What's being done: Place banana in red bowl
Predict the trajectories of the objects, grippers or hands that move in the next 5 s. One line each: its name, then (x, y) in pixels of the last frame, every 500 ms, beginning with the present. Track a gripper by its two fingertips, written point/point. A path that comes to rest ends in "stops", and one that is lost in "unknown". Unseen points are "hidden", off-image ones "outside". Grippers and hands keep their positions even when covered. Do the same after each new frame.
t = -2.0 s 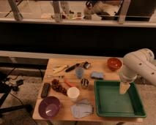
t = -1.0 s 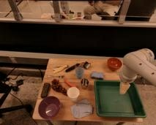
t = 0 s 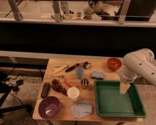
robot's right gripper: (122, 91)/(117, 73) (122, 91)/(117, 73) (122, 91)/(117, 73) (114, 88)/(108, 70) (101, 85)/(93, 68) (100, 85)/(92, 68) (99, 85)/(91, 68) (84, 82)/(74, 66) (69, 79)/(58, 64) (68, 79)/(57, 64) (63, 76)/(52, 63)

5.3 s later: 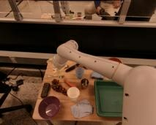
robot's right gripper: (58, 75)/(46, 62) (60, 75)/(50, 63) (60, 73)/(49, 62) (60, 73)/(49, 62) (58, 73)/(48, 63) (58, 73)/(49, 62) (58, 72)/(50, 62) (58, 73)/(51, 62) (59, 73)/(53, 63) (60, 74)/(53, 64) (60, 74)/(53, 64)

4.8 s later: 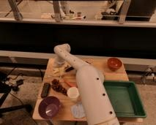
yellow banana: (60, 69) (60, 69) (60, 69) (61, 68) (61, 67) (62, 63) (70, 60) (81, 60) (88, 61) (88, 61) (91, 61)
robot's right gripper: (60, 74)/(54, 64) (60, 74)/(53, 64) (59, 73)/(54, 66) (58, 72)/(55, 68) (57, 70)/(55, 68) (58, 65)/(57, 64) (66, 62)/(65, 60) (76, 61)/(75, 60) (82, 61)/(82, 60) (83, 61)/(82, 60) (85, 61)/(84, 60)

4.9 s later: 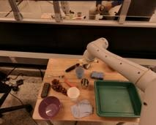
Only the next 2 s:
yellow banana: (88, 61) (100, 62) (112, 63) (118, 61) (122, 61)
robot's right gripper: (84, 61)/(83, 60) (95, 62)/(95, 60) (106, 62)/(106, 60) (113, 59)/(113, 58) (118, 60)/(118, 58)

